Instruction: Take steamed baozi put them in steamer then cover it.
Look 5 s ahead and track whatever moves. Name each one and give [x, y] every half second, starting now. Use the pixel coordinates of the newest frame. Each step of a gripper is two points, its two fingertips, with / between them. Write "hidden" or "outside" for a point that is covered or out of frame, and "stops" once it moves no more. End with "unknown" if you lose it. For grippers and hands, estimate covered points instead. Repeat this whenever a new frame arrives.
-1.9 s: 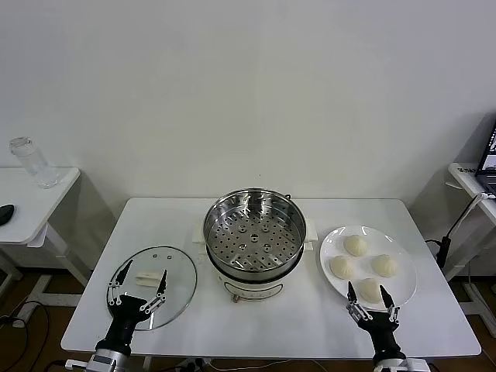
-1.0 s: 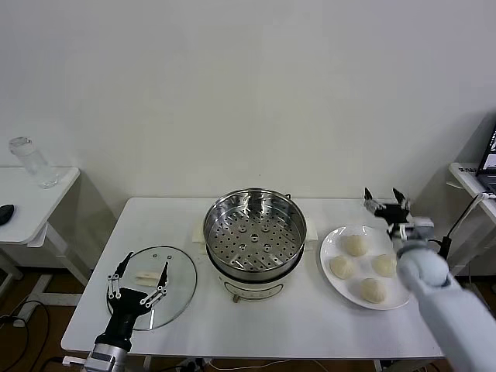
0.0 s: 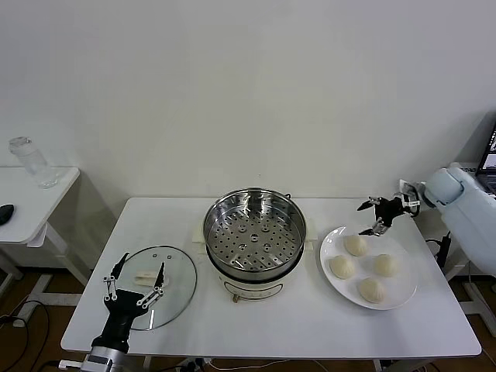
white baozi: [356, 245] [356, 245] [356, 244] [353, 233] [333, 198] [300, 203] [266, 208] [257, 218] stops
robot's left gripper: [125, 255]/[163, 265] [122, 256]/[160, 265] [120, 256]/[158, 264] [116, 254]/[155, 262] [119, 252]/[158, 260] [118, 250]/[157, 259] [113, 250]/[153, 258] [110, 249]/[150, 257] [108, 248]/[148, 256] [112, 247]/[152, 256] [115, 248]/[155, 256]
robot's right gripper: [365, 217]/[368, 241] [359, 231]/[367, 254] [356, 235]/[365, 256] [355, 222]/[365, 241] [312, 173]/[330, 191] [265, 187]/[289, 197] [253, 208]/[277, 214] [248, 216]/[273, 221] [254, 204]/[282, 212] [314, 189]/[333, 212] [342, 228]/[352, 254]

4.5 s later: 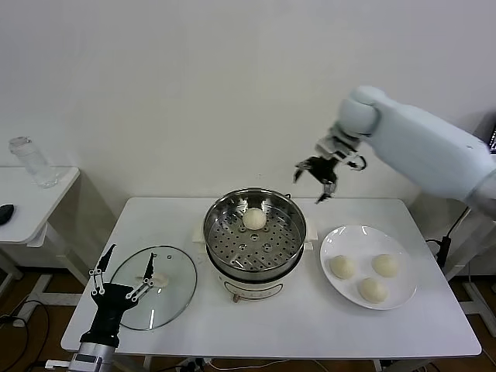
white baozi: [342, 267] [342, 267] [342, 267] [343, 258] [344, 243] [309, 214] [262, 213] [240, 230] [232, 239] stops
robot's left gripper: [112, 247]/[152, 256] [115, 248]/[155, 256] [116, 250]/[156, 259] [115, 251]/[155, 259] [117, 249]/[157, 257] [121, 245]/[160, 253] [122, 242]/[161, 250] [119, 242]/[158, 250] [114, 241]/[154, 249] [113, 241]/[153, 248] [117, 240]/[157, 248]
robot's right gripper: [314, 189]/[333, 212] [342, 228]/[352, 254] [343, 251]/[351, 276] [342, 258]/[349, 279] [345, 234]/[352, 254] [308, 194]/[319, 213] [256, 209]/[266, 227] [237, 227]/[247, 244] [231, 234]/[240, 251] [228, 222]/[241, 246] [295, 189]/[311, 214]

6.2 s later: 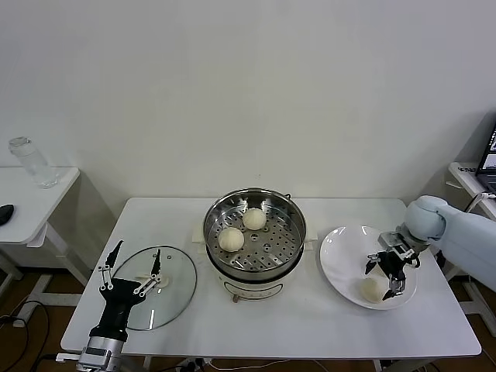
white baozi: [373, 290] [373, 290] [371, 283] [322, 242] [278, 217] [267, 241] [263, 255] [259, 259] stops
robot's left gripper: [120, 243]/[159, 252] [118, 243]/[157, 251] [113, 240]/[154, 248] [116, 240]/[156, 248] [116, 240]/[156, 248] [114, 239]/[155, 247] [112, 239]/[153, 247] [110, 239]/[151, 247] [110, 239]/[152, 246] [114, 236]/[155, 245] [113, 235]/[155, 243]
robot's right gripper: [371, 275]/[388, 301] [369, 279]/[384, 303] [367, 271]/[380, 292] [320, 203]/[338, 222] [265, 217]/[291, 226] [260, 245]/[287, 245] [254, 257]/[280, 254] [249, 261]/[279, 256] [252, 229]/[283, 230] [313, 185]/[337, 206] [373, 214]/[387, 240]

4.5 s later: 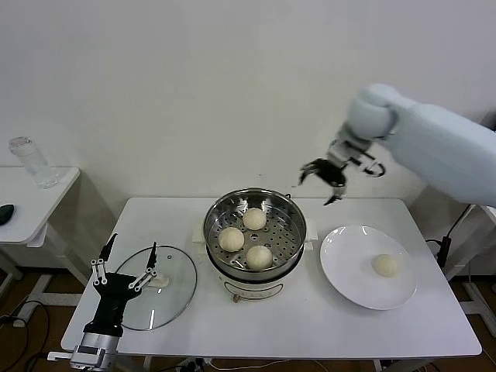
white baozi: [384, 265] [384, 265] [384, 265] [384, 265] [384, 263] [362, 222] [312, 207] [285, 219] [279, 228] [279, 231] [278, 234]
robot's left gripper: [114, 236]/[155, 245] [113, 235]/[155, 243] [108, 235]/[149, 243] [104, 235]/[146, 243] [102, 235]/[144, 242] [107, 232]/[149, 240] [108, 231]/[150, 239] [107, 231]/[149, 238] [105, 231]/[147, 238] [102, 229]/[145, 237] [102, 226]/[145, 234]
robot's right gripper: [313, 185]/[337, 206] [373, 214]/[387, 240] [383, 243]/[395, 268] [386, 253]/[396, 278] [387, 253]/[395, 273] [361, 211]/[372, 231] [308, 194]/[321, 213] [281, 212]/[295, 229] [277, 222]/[292, 239] [273, 220]/[292, 240] [255, 184]/[267, 212]

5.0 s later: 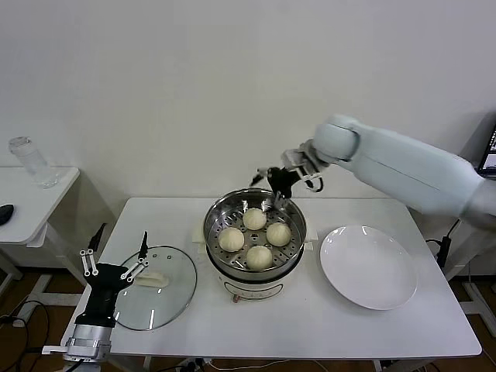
glass lid with white handle: [152, 288] [152, 288] [152, 288] [152, 288] [152, 288] [152, 288] [152, 288] [152, 288] [152, 288] [151, 288] [149, 273]
robot's left gripper: [102, 226]/[145, 234] [104, 222]/[146, 233] [105, 231]/[139, 246] [121, 260]/[138, 279] [130, 271]/[142, 289] [137, 272]/[146, 289] [140, 267]/[148, 284] [144, 259]/[152, 275] [148, 254]/[155, 269] [149, 262]/[152, 267] [142, 258]/[143, 261]
robot's right gripper: [255, 184]/[267, 212] [285, 105]/[264, 133] [355, 146]/[323, 154] [389, 201]/[357, 200] [397, 221]/[365, 218] [397, 229]/[365, 226] [397, 231]/[364, 228] [398, 234]/[365, 231] [400, 233]/[367, 232] [400, 230]/[367, 229] [393, 229]/[360, 228]

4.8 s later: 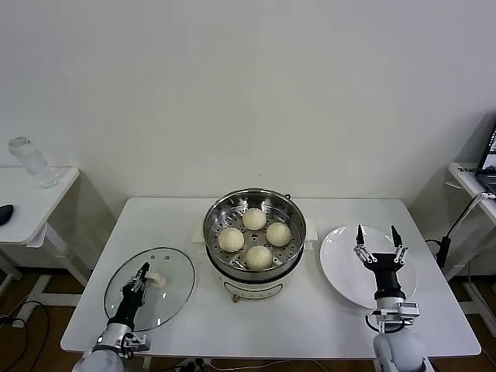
glass lid with white handle: [150, 289] [148, 250] [147, 210] [193, 213] [240, 216] [258, 223] [257, 228] stops
robot's left gripper: [148, 263]/[150, 266] [111, 228]/[113, 230] [125, 182]/[128, 185] [203, 172]/[206, 175] [249, 181]/[250, 185] [258, 191]/[259, 195] [259, 197]/[259, 200] [258, 199]/[257, 202] stops
robot's right gripper: [397, 229]/[363, 228] [390, 230]/[357, 230] [392, 238]/[359, 236] [395, 243]/[363, 240] stops

